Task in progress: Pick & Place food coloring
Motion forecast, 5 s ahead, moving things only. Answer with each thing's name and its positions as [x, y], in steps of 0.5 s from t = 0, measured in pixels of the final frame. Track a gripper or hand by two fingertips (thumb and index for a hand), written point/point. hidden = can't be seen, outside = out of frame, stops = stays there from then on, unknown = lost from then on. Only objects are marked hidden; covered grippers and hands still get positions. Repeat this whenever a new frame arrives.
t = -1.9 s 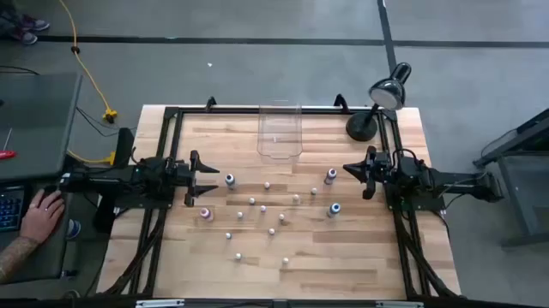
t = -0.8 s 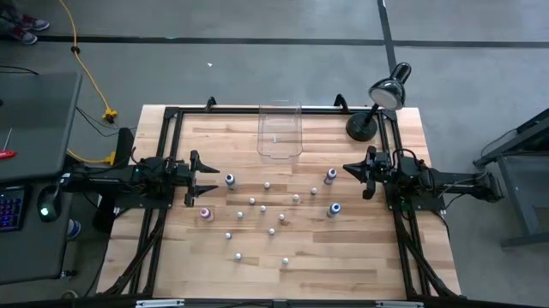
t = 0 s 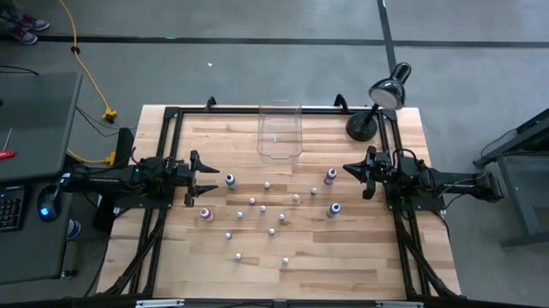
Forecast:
robot's right gripper: [342, 167]/[342, 167] [342, 167]/[342, 167] [342, 167]/[342, 167] [342, 167]/[342, 167] [344, 164]/[344, 164] [351, 160]/[351, 160] [333, 156]/[333, 156] [319, 172]/[319, 172] [314, 181]/[314, 181] [318, 187]/[317, 181] [316, 195]/[315, 186]

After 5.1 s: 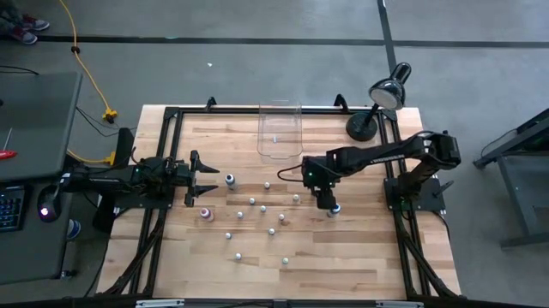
robot's right gripper: [316, 196]/[315, 187] [315, 196]/[314, 187] [314, 195]/[313, 187] [315, 193]/[314, 187] [315, 193]/[314, 187] [315, 193]/[314, 187] [314, 192]/[314, 189] [311, 188]/[311, 186] [298, 158]/[299, 156] [282, 131]/[283, 129] [269, 120]/[271, 118]

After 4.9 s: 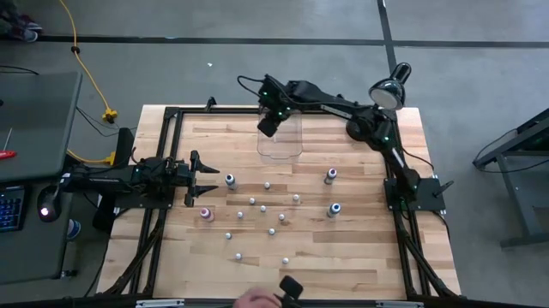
hand on the left: [272, 306]/[280, 303] [273, 298]/[279, 290] [273, 289]/[278, 281] [271, 283]/[277, 279] [271, 282]/[276, 277] [271, 281]/[276, 277] [270, 281]/[276, 277] [273, 288]/[279, 284] [277, 297]/[282, 293] [280, 304]/[286, 299] outside
robot's right gripper: [270, 120]/[272, 118] [270, 116]/[272, 114] [269, 117]/[271, 116] [272, 122]/[274, 120] [271, 122]/[273, 120] [269, 121]/[271, 119] [268, 120]/[270, 118] [268, 121]/[271, 118] [266, 116]/[270, 113] [271, 108]/[275, 104] [288, 127]/[290, 120]

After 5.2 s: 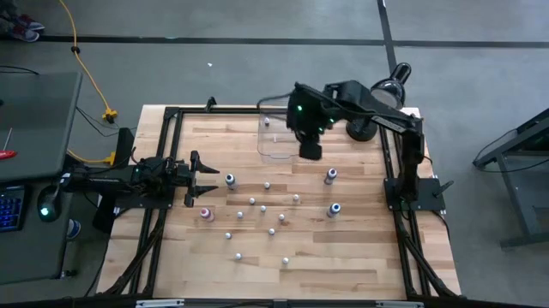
robot's right gripper: [299, 141]/[300, 134] [320, 191]/[319, 185] [314, 206]/[313, 200] [304, 200]/[303, 194] [297, 203]/[296, 192] [298, 199]/[298, 189] [297, 202]/[296, 192] [296, 201]/[295, 191] [295, 202]/[295, 194] stops

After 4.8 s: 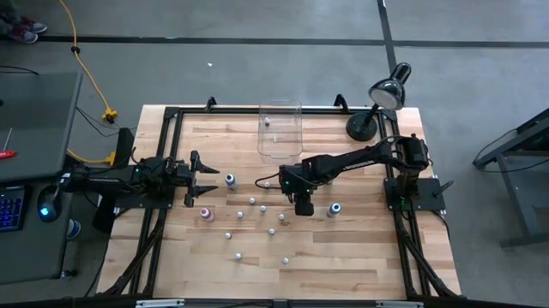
hand on the left: outside outside outside outside outside outside [271, 305]/[280, 302] [269, 293]/[277, 289] [268, 285]/[274, 281] [267, 282]/[273, 278] [267, 279]/[272, 275]
robot's right gripper: [296, 200]/[296, 196] [294, 196]/[294, 192] [290, 178]/[290, 174] [294, 169]/[294, 166] [283, 146]/[284, 143] [275, 134]/[277, 132] [277, 126]/[279, 124] [276, 126]/[278, 124] [274, 127]/[275, 125] stops

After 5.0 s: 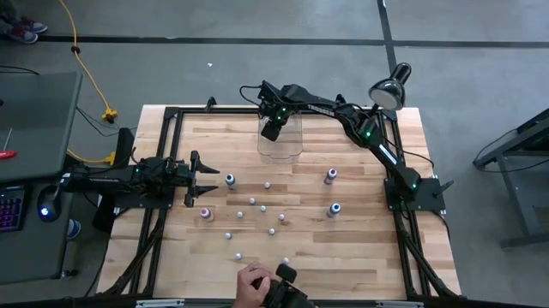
hand on the left: [267, 279]/[272, 275] [266, 280]/[271, 276] [265, 282]/[270, 278] [264, 283]/[271, 280] [263, 285]/[271, 282] [263, 287]/[270, 284] [267, 292]/[274, 288] [264, 304]/[271, 302] outside outside outside
robot's right gripper: [272, 130]/[273, 128] [271, 131]/[272, 129] [270, 132]/[271, 130] [270, 133]/[271, 130] [268, 135]/[271, 130] [269, 132]/[272, 127] [270, 128]/[274, 122] [282, 132]/[284, 125] [293, 145]/[294, 138] [321, 164]/[321, 156] [342, 191]/[342, 183]

